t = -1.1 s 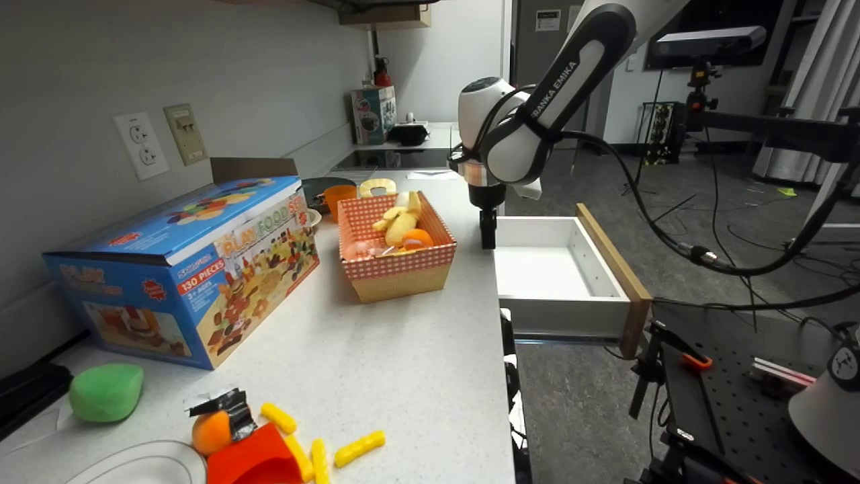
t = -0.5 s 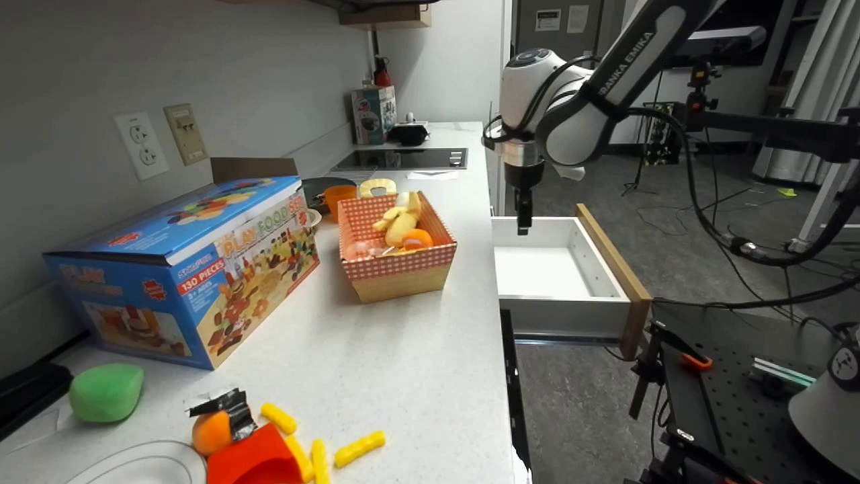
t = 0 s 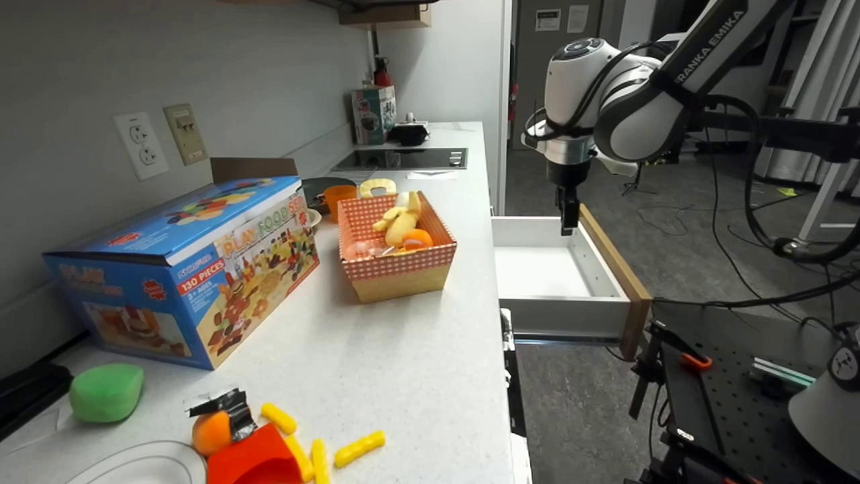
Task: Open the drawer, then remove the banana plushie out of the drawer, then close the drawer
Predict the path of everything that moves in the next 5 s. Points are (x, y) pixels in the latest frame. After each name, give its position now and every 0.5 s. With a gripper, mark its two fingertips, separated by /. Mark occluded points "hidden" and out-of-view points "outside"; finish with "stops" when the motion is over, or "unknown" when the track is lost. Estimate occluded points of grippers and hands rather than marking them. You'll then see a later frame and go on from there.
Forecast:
white drawer with wooden front: (562, 277) (562, 277) (562, 277) (562, 277) (562, 277) (561, 277) (550, 277) (521, 277) (481, 276) (455, 276) (447, 276)
gripper: (559, 205)/(565, 232) (598, 222)/(606, 249) (619, 225)/(625, 251) (620, 226)/(626, 253) (633, 228)/(641, 256) (637, 242)/(644, 270) (618, 250)/(624, 276) (581, 251)/(587, 276) (536, 255)/(542, 280) (508, 248)/(513, 273) (502, 244)/(501, 268)

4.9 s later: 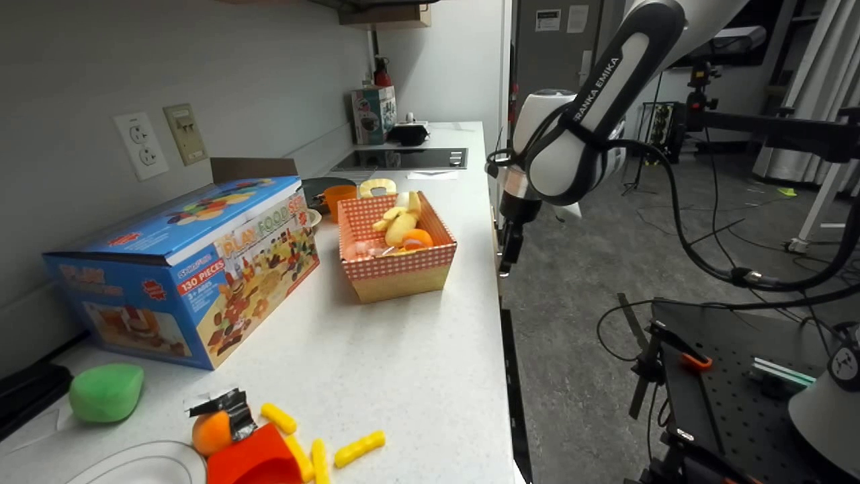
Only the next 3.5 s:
gripper: (503, 245)/(503, 270) (506, 240)/(502, 263) (541, 236)/(539, 260) (547, 207)/(546, 232) (548, 187)/(548, 212) stops

